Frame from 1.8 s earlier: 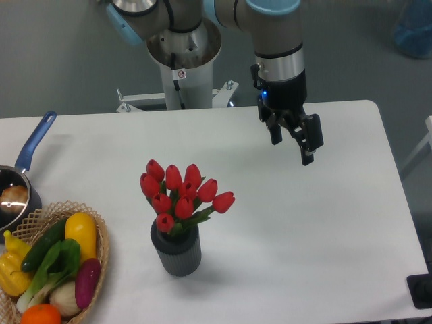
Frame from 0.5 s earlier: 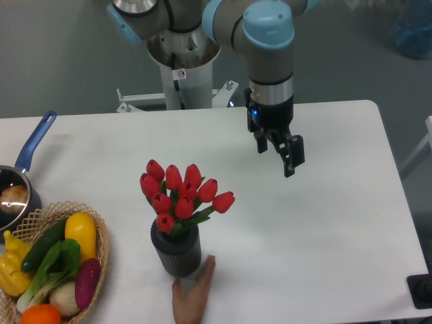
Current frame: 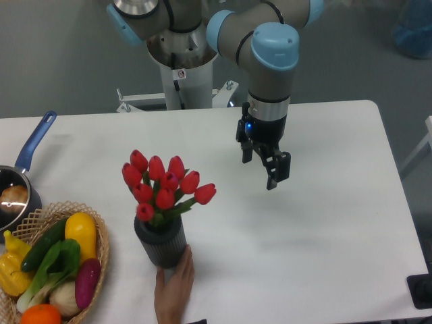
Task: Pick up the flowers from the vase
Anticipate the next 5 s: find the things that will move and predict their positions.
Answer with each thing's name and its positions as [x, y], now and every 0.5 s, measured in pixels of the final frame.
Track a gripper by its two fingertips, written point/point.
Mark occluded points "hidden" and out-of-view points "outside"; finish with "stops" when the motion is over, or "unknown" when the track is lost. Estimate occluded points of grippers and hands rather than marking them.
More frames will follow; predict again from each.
gripper: [269, 186]/[246, 162] [259, 187]/[235, 162] [244, 189]/[219, 164] [228, 194]/[202, 168] [202, 206]/[177, 176] [190, 206]/[166, 176] [189, 208]/[165, 177] [187, 213]/[163, 181] [184, 217]/[161, 186] [178, 220]/[155, 187] [176, 223]/[154, 190]

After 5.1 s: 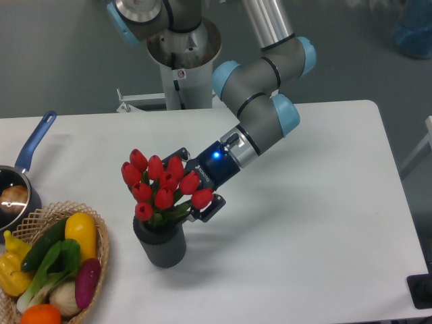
red tulip bouquet: [163, 192] [162, 192] [159, 193] [157, 194] [155, 194] [155, 193] [159, 191] [162, 186] [167, 176] [169, 167] [171, 162]
gripper: [176, 223]/[154, 190] [174, 224]/[151, 190] [168, 223]/[149, 194] [165, 221]/[150, 198] [161, 218]/[149, 200] [158, 216]/[150, 204] [162, 214]/[155, 204] [164, 209]/[156, 198] [168, 202]/[160, 191] [172, 192]/[163, 181] [178, 190]/[168, 179]

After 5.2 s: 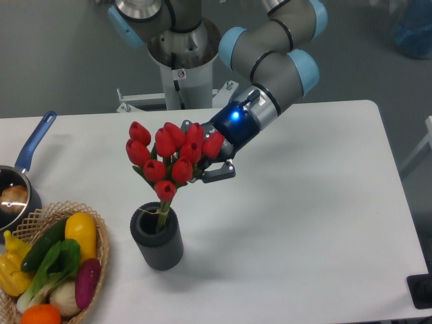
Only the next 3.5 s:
red tulip bouquet: [171, 162] [170, 158] [169, 149] [168, 141] [174, 134] [191, 131] [202, 129] [210, 129]
gripper: [177, 188]/[167, 177] [175, 183]/[165, 172] [172, 176]/[162, 164] [170, 170]/[159, 158] [173, 162]/[161, 150] [194, 158]/[182, 146] [209, 157]/[196, 145] [210, 156]/[197, 144]

